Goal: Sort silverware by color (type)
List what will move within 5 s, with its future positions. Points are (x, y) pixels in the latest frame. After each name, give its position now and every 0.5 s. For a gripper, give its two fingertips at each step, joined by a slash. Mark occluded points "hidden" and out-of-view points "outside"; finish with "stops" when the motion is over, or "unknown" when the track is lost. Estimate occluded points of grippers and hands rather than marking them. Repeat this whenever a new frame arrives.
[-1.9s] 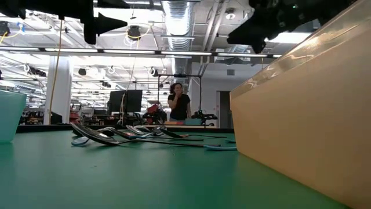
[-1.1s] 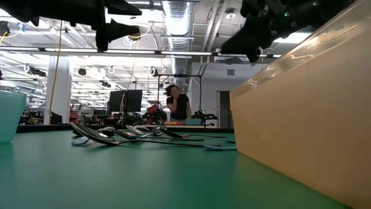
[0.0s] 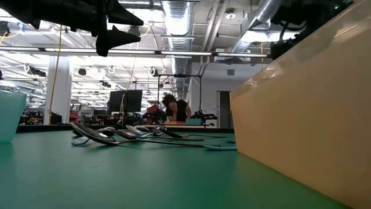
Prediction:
robot's left gripper: (140, 38)/(143, 24) (140, 40)/(143, 26) (140, 41)/(143, 26) (141, 36)/(143, 20) (141, 37)/(143, 21) (142, 25)/(143, 6) outside (139, 21)/(141, 4) (143, 24)/(145, 8) (143, 24)/(145, 9) (143, 28)/(145, 13)
robot's right gripper: (290, 101)/(292, 103) (284, 113)/(294, 114) (282, 126)/(294, 126) (263, 118)/(274, 119) (236, 104)/(247, 108) (215, 84)/(224, 93) (201, 38)/(206, 51) (200, 36)/(204, 47) (199, 22)/(202, 33) (199, 23)/(203, 34) (199, 17)/(203, 28)

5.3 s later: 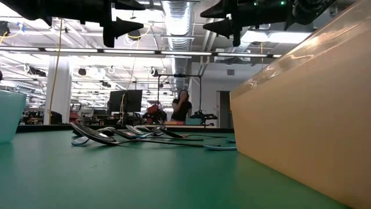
robot's left gripper: (143, 24)/(145, 9) (142, 26)/(144, 10) (140, 32)/(143, 18) (139, 36)/(143, 21) (140, 37)/(143, 23) (129, 34)/(133, 21) (120, 31)/(124, 20) (116, 41)/(120, 28) (108, 39)/(111, 25) (107, 44)/(111, 31) (108, 45)/(111, 31)
robot's right gripper: (199, 15)/(202, 26) (198, 13)/(200, 24) (199, 18)/(202, 28) (205, 50)/(209, 56) (212, 67)/(217, 72) (211, 63)/(215, 69) (203, 40)/(207, 47) (202, 35)/(204, 44) (214, 53)/(216, 63) (234, 76)/(238, 82) (245, 101)/(253, 103)

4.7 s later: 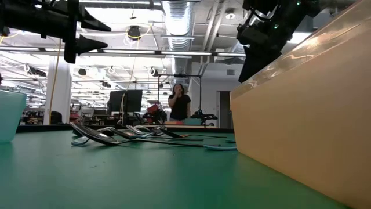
orange-handled spoon: hidden hidden hidden hidden hidden (230, 123) (224, 119) (217, 113) (217, 121) (219, 134) (219, 134)
robot's left gripper: (108, 45)/(111, 31) (108, 46)/(111, 31) (108, 47)/(111, 33) (107, 48)/(111, 34) (107, 50)/(111, 36) (106, 50)/(111, 37) (106, 52)/(110, 39) (106, 52)/(110, 39) (105, 55)/(110, 42) (105, 55)/(110, 42) (104, 60)/(109, 48)
robot's right gripper: (238, 82)/(244, 86) (253, 116)/(262, 116) (261, 134)/(269, 134) (264, 134)/(266, 134) (256, 132)/(256, 132) (238, 112)/(238, 112) (220, 100)/(220, 101) (217, 98)/(217, 98) (210, 96)/(211, 96) (219, 102)/(221, 103) (232, 114)/(241, 116)

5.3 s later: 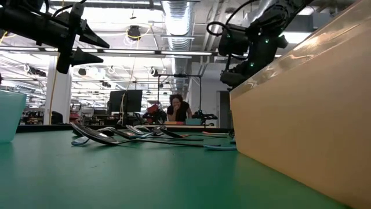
blue-handled spoon: (234, 138) (234, 138) (234, 138) (234, 138) (233, 137) (231, 135) (223, 118) (215, 78) (252, 46) (287, 31) hidden
robot's right gripper: (233, 122)/(243, 125) (229, 127)/(240, 131) (227, 126)/(236, 130) (228, 127)/(238, 131) (229, 143)/(237, 144) (228, 140)/(229, 140) (217, 117)/(218, 118) (206, 82)/(206, 83) (209, 46)/(210, 46) (305, 37)/(305, 37) outside

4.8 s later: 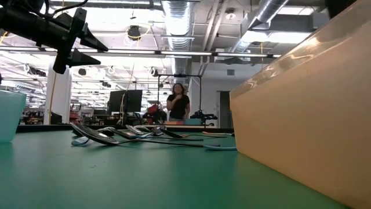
robot's left gripper: (101, 62)/(108, 51) (100, 64)/(107, 53) (101, 61)/(108, 50) (101, 61)/(108, 50) (101, 61)/(108, 51) (101, 61)/(108, 50) (104, 60)/(109, 47) (105, 69)/(108, 59) (105, 90)/(108, 82) (109, 98)/(115, 94) (112, 110)/(120, 109)
robot's right gripper: (342, 36)/(343, 36) outside outside outside outside outside outside (317, 67)/(320, 70) (294, 70)/(297, 73) (286, 73)/(290, 76) (285, 73)/(290, 76)

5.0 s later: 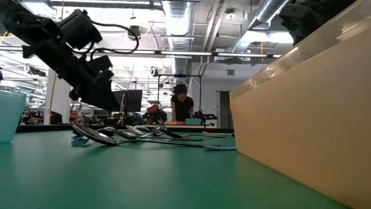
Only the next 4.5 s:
red-handled spoon: (129, 132) (129, 132) (127, 131) (126, 128) (132, 115) (143, 78) (147, 39) (144, 25) (139, 31) (138, 27)
robot's left gripper: (112, 110)/(120, 109) (112, 122)/(120, 122) (121, 131)/(128, 134) (128, 133)/(128, 133) (139, 122)/(140, 122) (151, 78)/(151, 77) (153, 31)/(153, 31) (150, 25)/(150, 25) (146, 33)/(146, 33) (146, 21)/(146, 21)
robot's right gripper: (285, 73)/(290, 76) (285, 73)/(289, 75) (284, 73)/(288, 75) (282, 72)/(286, 74) (277, 69)/(281, 71) (264, 83)/(268, 85) (201, 37)/(204, 41) (167, 9)/(170, 25) outside/(152, 16) (148, 10)/(155, 25)

